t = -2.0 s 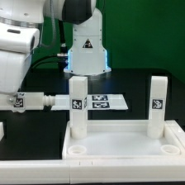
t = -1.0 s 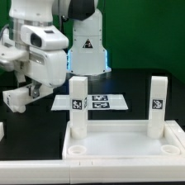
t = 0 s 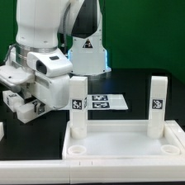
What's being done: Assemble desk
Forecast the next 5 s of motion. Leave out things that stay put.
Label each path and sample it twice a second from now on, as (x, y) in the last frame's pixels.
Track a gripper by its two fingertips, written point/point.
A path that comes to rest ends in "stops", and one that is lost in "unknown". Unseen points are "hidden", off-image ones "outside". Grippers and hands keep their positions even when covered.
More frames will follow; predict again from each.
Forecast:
white square desk leg: (39, 109) (41, 111) stops
white tray-shaped desk top: (123, 143) (123, 143) (123, 143) (123, 143) (123, 143) (121, 141) (114, 137) (102, 135) (95, 135) (94, 135) (91, 134)
white square desk leg: (79, 105) (79, 105) (79, 105) (79, 105) (79, 105) (76, 104) (70, 99) (56, 103) (48, 108) (47, 108) (45, 108)
white square desk leg: (158, 105) (158, 105) (158, 105) (158, 105) (158, 105) (155, 103) (149, 96) (128, 94) (115, 95) (112, 94) (107, 93)
gripper: (36, 111)/(29, 106) (43, 98)/(30, 87) (29, 93)/(29, 82) (19, 93)/(33, 84) (19, 91)/(46, 87) (20, 92)/(51, 92) (31, 92)/(58, 95) (36, 92)/(60, 97) (50, 89)/(74, 93) (35, 84)/(58, 87) (23, 82)/(40, 86)

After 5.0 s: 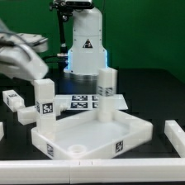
white tray-shaped desk top: (91, 134) (93, 133) (95, 132) (99, 132) (107, 133) (110, 134) stops
white square desk leg: (45, 108) (73, 118) (92, 119) (93, 120) (88, 121) (84, 121) stops
white square desk leg: (107, 93) (69, 93) (55, 96) (59, 96) (75, 94) (82, 94) stops
gripper: (23, 82)/(40, 86) (19, 85)/(35, 90) (21, 93)/(34, 102) (27, 94)/(40, 104) (54, 87)/(69, 98) (31, 89)/(43, 100) (28, 92)/(38, 104) (28, 97)/(36, 109) (28, 101)/(37, 111) (31, 102)/(45, 110) (24, 105)/(38, 114)

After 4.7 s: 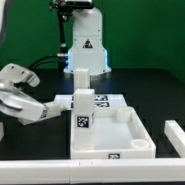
white square desk leg: (42, 112) (42, 112) (41, 110) (40, 105) (38, 101) (80, 83) (96, 90) (108, 80) (123, 79) (146, 80) (147, 76)
white square desk leg: (84, 121) (84, 121) (84, 121) (84, 121) (84, 121) (76, 118) stops
white square desk leg: (82, 94) (82, 94) (82, 94) (82, 94) (82, 94) (96, 92) stops
gripper: (30, 102)/(44, 111) (23, 108)/(36, 117) (25, 112)/(35, 120) (26, 107)/(32, 111) (22, 98)/(29, 101) (65, 77)/(73, 79) (85, 80)/(95, 82) (95, 64)/(106, 66) (115, 66)/(127, 68) (146, 67)/(159, 68) (148, 55)/(161, 56)

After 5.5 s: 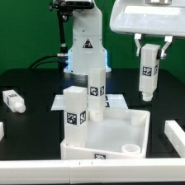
white square desk leg: (149, 71) (150, 80) (150, 86) (143, 84) (148, 90) (155, 93) (166, 94) (162, 95) (157, 98) (158, 100) (163, 101)
white tray-shaped desk top: (109, 136) (109, 136) (109, 136) (109, 136) (115, 134) (121, 130) (131, 119) (127, 114) (122, 116) (116, 123) (112, 126)
white square desk leg: (75, 118) (75, 118) (75, 118) (76, 118) (81, 115) (92, 109) (143, 92) (159, 85) (159, 88) (146, 89) (136, 89)
white square desk leg: (97, 92) (97, 92) (97, 92) (97, 92) (105, 91) (111, 90) (103, 85) (96, 82) (96, 81) (82, 89) (71, 95)
gripper: (145, 56)/(158, 58) (145, 65)/(159, 66) (145, 71)/(159, 72) (139, 69)/(152, 69) (138, 77)/(152, 78) (153, 79)/(167, 78) (170, 79)/(183, 78) (158, 81)/(173, 80) (140, 83)/(155, 83) (155, 85)/(171, 86) (148, 85)/(177, 86)

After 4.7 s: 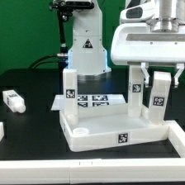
white square desk leg: (159, 100) (164, 101) (164, 101) (161, 101) (161, 102) (155, 101) (155, 100) (160, 102) (164, 103) (167, 104) (167, 105)
white tray-shaped desk top: (112, 126) (112, 126) (112, 126) (112, 126) (112, 126) (113, 126) (118, 124) (119, 127) (120, 129) (120, 131) (119, 132)
white square desk leg: (136, 89) (136, 89) (136, 89) (136, 89) (136, 89) (138, 89) (148, 90) (149, 92) (150, 94) (150, 95) (150, 96)
white square desk leg: (71, 95) (71, 95) (71, 95) (71, 95) (71, 95) (73, 94) (81, 90) (80, 92) (80, 94) (79, 95) (79, 96)
gripper: (155, 85)/(170, 86) (145, 85)/(180, 87) (150, 81)/outside (139, 81)/(174, 85) (142, 83)/(175, 87) (151, 84)/(165, 87) (152, 82)/(161, 86) (173, 86)/(175, 88) (165, 86)/(176, 91) (156, 85)/(182, 92) (163, 83)/outside

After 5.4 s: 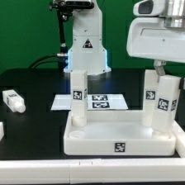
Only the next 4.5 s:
white square desk leg: (166, 105) (160, 110) (163, 112) (163, 112) (163, 112) (164, 113) (168, 115) (172, 118) (175, 120) (175, 121)
white tray-shaped desk top: (119, 133) (116, 135) (118, 138) (118, 138) (118, 138) (118, 138) (121, 140) (123, 142) (124, 144) (124, 144)
white square desk leg: (151, 96) (154, 99) (155, 101) (155, 101) (155, 101) (155, 101) (157, 103) (158, 104) stops
white square desk leg: (79, 96) (82, 96) (80, 99) (80, 99) (80, 99) (80, 100) (80, 102) (80, 104) stops
gripper: (165, 85)/(180, 87) (166, 89)/(172, 92) (170, 90)/(172, 93) (162, 87)/outside (149, 88)/outside (144, 90)/(183, 92) (155, 91)/(171, 93) (164, 93)/(169, 96) (166, 93)/(169, 96) (169, 94)/outside

